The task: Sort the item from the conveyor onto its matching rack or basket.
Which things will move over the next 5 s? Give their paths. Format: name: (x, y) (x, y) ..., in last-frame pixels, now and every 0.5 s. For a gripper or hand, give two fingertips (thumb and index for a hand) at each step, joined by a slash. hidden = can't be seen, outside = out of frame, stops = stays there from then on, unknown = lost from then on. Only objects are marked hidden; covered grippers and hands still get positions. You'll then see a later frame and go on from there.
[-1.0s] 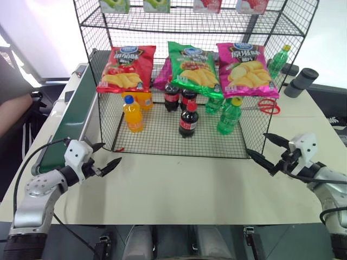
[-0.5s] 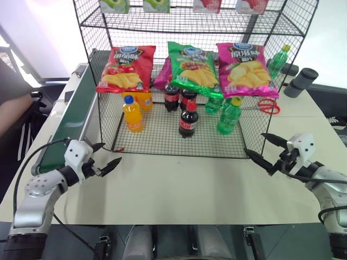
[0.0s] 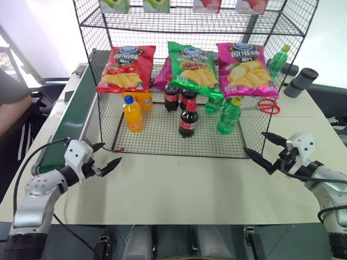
cola bottle with red cap: (188, 120) (188, 120) (188, 120) (130, 94) (58, 61) (60, 43) (95, 48) (88, 56) (80, 68) (70, 85) (60, 104)
left gripper: (106, 143)/(122, 158) (105, 144)/(121, 158) (104, 146)/(121, 160) (103, 145)/(121, 159) (102, 144)/(120, 157) (88, 138)/(108, 148) (55, 127)/(81, 131) (53, 130)/(79, 131) (49, 134)/(75, 134) stops
right gripper: (261, 133)/(243, 148) (260, 134)/(242, 148) (260, 134)/(242, 149) (259, 134)/(241, 149) (257, 134)/(239, 149) (246, 133)/(229, 149) (224, 131)/(209, 149) (195, 140)/(182, 162) (187, 144)/(173, 168) (183, 146)/(170, 171) (179, 147)/(167, 172)
human hand: outside outside (180, 103)/(195, 101) (122, 72)/(135, 71) (41, 35)/(53, 38) (42, 24)/(54, 24) (84, 29)/(95, 25) outside outside outside outside

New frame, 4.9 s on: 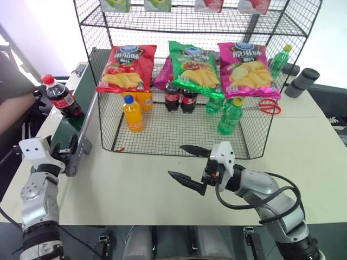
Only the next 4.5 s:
cola bottle with red cap: (62, 99) (51, 123) (42, 135) (115, 138) (166, 148) (175, 150) (185, 132) (186, 123) (183, 122) (180, 120)
left gripper: (51, 135)/(76, 134) (48, 135)/(75, 133) (43, 135)/(66, 133) (119, 140)/(134, 150) (170, 147)/(177, 169) (179, 145)/(185, 175) (152, 144)/(164, 164) (138, 141)/(154, 156) (139, 139)/(155, 155) (139, 138)/(156, 153)
right gripper: (179, 146)/(168, 171) (177, 148)/(166, 173) (177, 153)/(166, 178) (177, 145)/(166, 170) (173, 141)/(164, 166) (173, 144)/(164, 164) (188, 128)/(174, 141) (195, 122)/(179, 132) (198, 123)/(182, 134) (201, 124)/(184, 136)

